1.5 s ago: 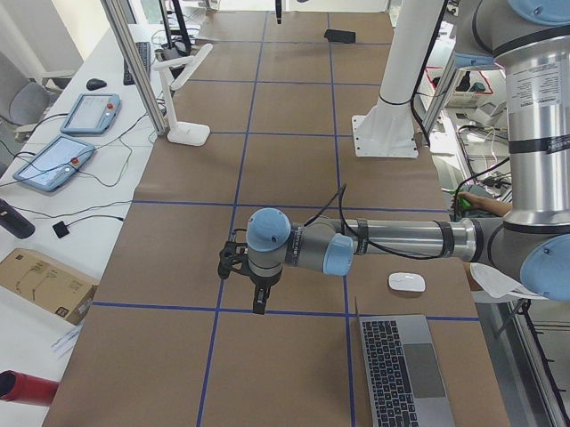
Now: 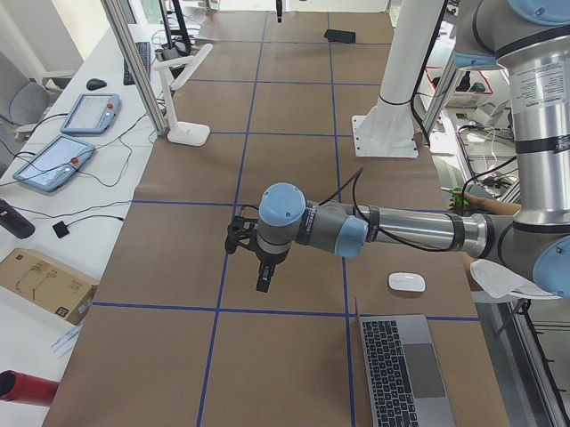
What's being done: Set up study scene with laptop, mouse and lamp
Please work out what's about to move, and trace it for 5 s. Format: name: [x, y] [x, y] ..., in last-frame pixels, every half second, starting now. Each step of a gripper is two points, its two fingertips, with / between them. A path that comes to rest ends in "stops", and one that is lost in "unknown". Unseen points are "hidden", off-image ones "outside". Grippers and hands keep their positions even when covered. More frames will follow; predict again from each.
grey laptop: [401, 372] [401, 372] [401, 372] [401, 372] [401, 372] [401, 372] [401, 372] [401, 372] [394, 372] [379, 373] [364, 373]
robot's left gripper: [263, 285]/[271, 255] [263, 292]/[271, 262] [276, 319]/[284, 287] [302, 346]/[293, 308] [342, 348]/[317, 316] [368, 352]/[335, 329] [367, 357]/[332, 340] [379, 358]/[343, 343] [386, 366]/[350, 354] [370, 363]/[358, 360] [340, 349]/[337, 349]

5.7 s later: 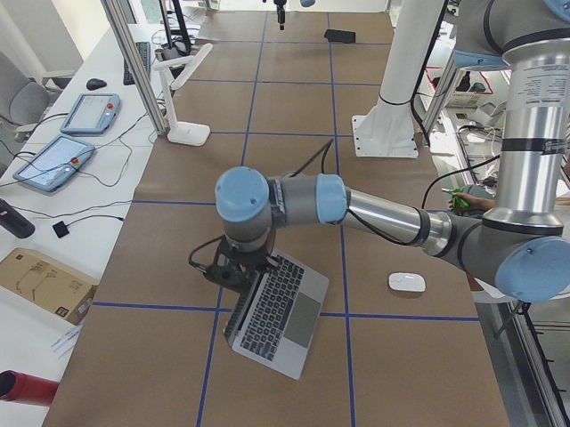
grey laptop: [275, 309] [250, 211] [253, 180] [258, 155] [262, 136] [257, 138] [253, 139] [251, 140] stops
robot's left gripper: [249, 264]/[247, 264] [229, 174]/[228, 174] [245, 119]/[244, 119] [250, 97]/[249, 97] [238, 101]/[237, 101] [234, 104]/[233, 103] [231, 105]/[230, 105] [228, 108]/[227, 108] [227, 109]/[225, 109] [228, 109]/[224, 108] [243, 110]/[225, 107]

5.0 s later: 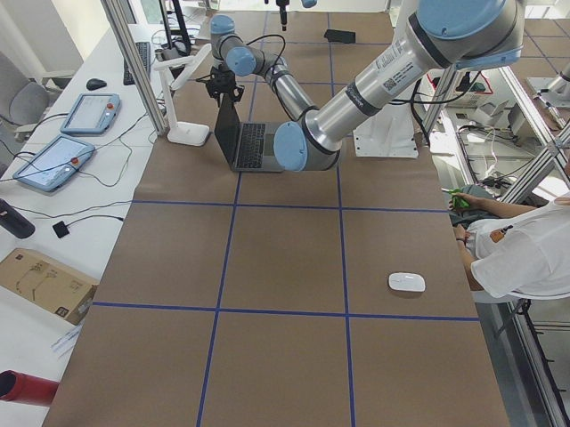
robot's left gripper: [243, 110]/[225, 107] [271, 123]/[250, 112] [290, 145]/[275, 128] [298, 157]/[291, 137] [300, 158]/[297, 137] [298, 156]/[296, 135] [298, 155]/[296, 133] stops
robot's right gripper: [285, 29]/[284, 22] [284, 28]/[283, 21] [297, 27]/[293, 20] [312, 23]/[304, 18] [325, 28]/[319, 27] [333, 31]/[327, 32] [332, 32]/[324, 33] [327, 31]/[318, 32] [322, 27]/[312, 29] [328, 24]/[319, 27] [332, 25]/[325, 28]

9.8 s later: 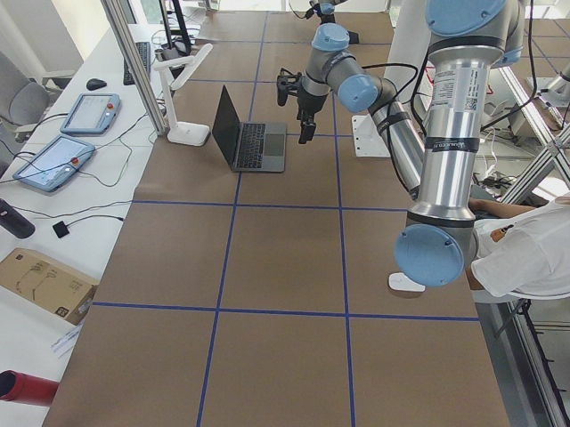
black mouse pad: [343, 36] [341, 37] [337, 38] [315, 41] [293, 45] [274, 50] [268, 65] [264, 78] [263, 84] [263, 90] [263, 94]
robot's left gripper: [301, 143]/[299, 121] [301, 144]/[299, 122] [301, 144]/[299, 122] [300, 146]/[298, 125] [300, 149]/[297, 127] stops
robot's right gripper: [337, 32]/[334, 34] [335, 33]/[335, 34] [332, 33]/[331, 33] [317, 28]/[317, 29] [290, 27]/[290, 27] [268, 44]/[268, 44] [257, 63]/[257, 63] [252, 76]/[252, 76] [250, 85]/[250, 85] [249, 90]/[249, 90] [246, 91]/[247, 91]

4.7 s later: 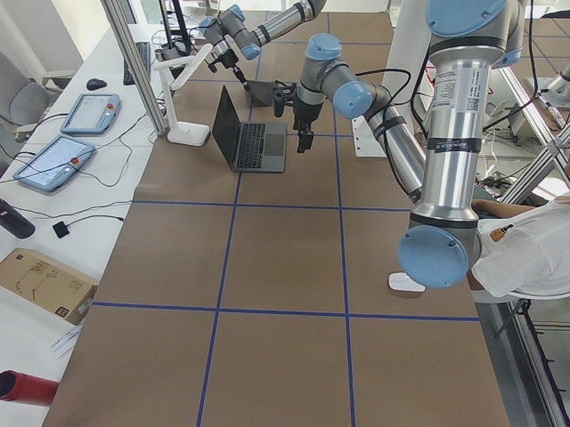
robot's left gripper: [300, 152]/[296, 131] [300, 152]/[297, 130] [302, 154]/[298, 133] [306, 162]/[301, 141] [315, 176]/[313, 156] [318, 210]/[319, 188] [339, 266]/[342, 240] [368, 297]/[366, 267] [377, 299]/[372, 270] [372, 295]/[366, 267] [371, 287]/[366, 261]
robot's right gripper: [248, 90]/[248, 90] [244, 90]/[245, 90] [237, 79]/[238, 79] [250, 66]/[251, 65] [258, 53]/[258, 49] [265, 42]/[263, 36] [265, 40]/[263, 35] stops

